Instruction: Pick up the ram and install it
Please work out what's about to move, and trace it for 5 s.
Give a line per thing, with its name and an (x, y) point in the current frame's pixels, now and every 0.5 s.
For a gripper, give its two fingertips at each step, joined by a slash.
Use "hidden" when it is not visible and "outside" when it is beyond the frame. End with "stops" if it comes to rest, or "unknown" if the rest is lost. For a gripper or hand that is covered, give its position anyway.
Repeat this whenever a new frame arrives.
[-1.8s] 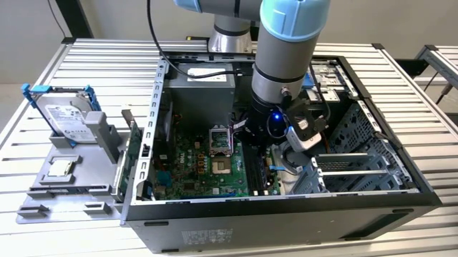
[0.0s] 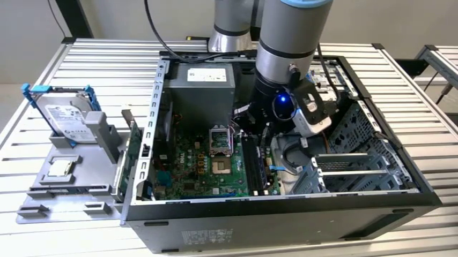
gripper: (285, 137)/(243, 139) (263, 142)/(263, 142) stops

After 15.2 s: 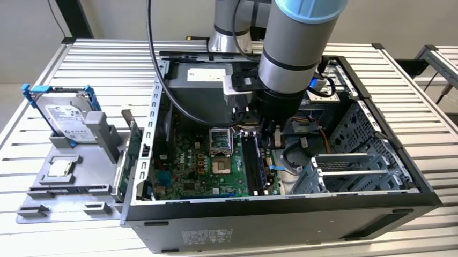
gripper: (263, 145)/(263, 145) (262, 145)/(262, 145) (262, 147)/(262, 147) (261, 149)/(261, 149) (260, 152)/(260, 152) (261, 149)/(261, 149) (263, 143)/(263, 143) (265, 136)/(265, 136) (268, 129)/(268, 129) stops

